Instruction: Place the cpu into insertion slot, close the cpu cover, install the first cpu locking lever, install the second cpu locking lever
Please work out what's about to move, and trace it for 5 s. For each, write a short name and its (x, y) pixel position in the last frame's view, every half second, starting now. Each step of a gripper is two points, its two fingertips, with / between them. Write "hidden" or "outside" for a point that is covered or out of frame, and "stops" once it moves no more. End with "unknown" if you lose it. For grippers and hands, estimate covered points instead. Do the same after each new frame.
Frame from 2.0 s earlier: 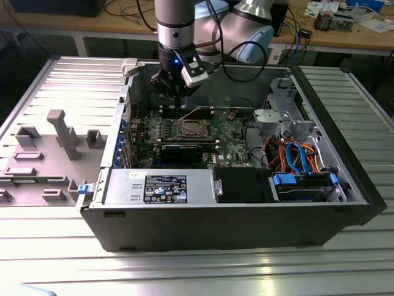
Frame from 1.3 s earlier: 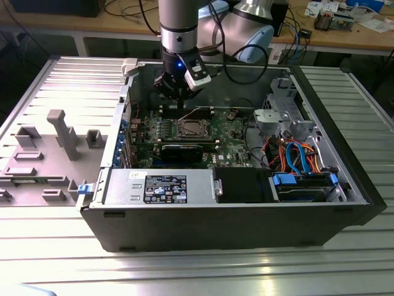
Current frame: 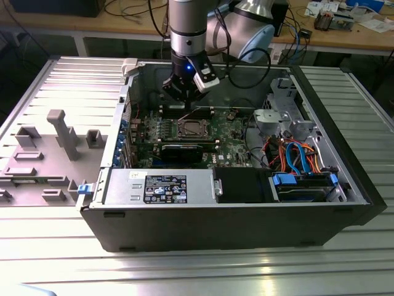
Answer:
gripper: (188, 111)/(187, 111) (190, 111)/(189, 111) (191, 111)/(191, 111) (193, 112)/(193, 112) (197, 113)/(197, 113) (198, 115)/(198, 115) stops

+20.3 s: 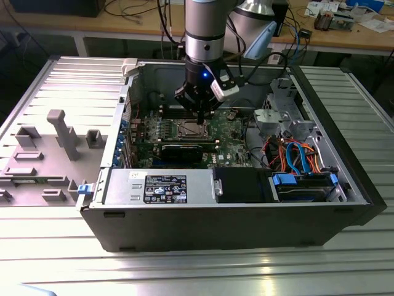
gripper: (200, 122)/(200, 122) (201, 121)/(200, 121) (201, 124)/(201, 124) (199, 128)/(199, 128) (199, 128)/(199, 128) (199, 128)/(199, 128) (199, 130)/(199, 130) (196, 131)/(196, 131) stops

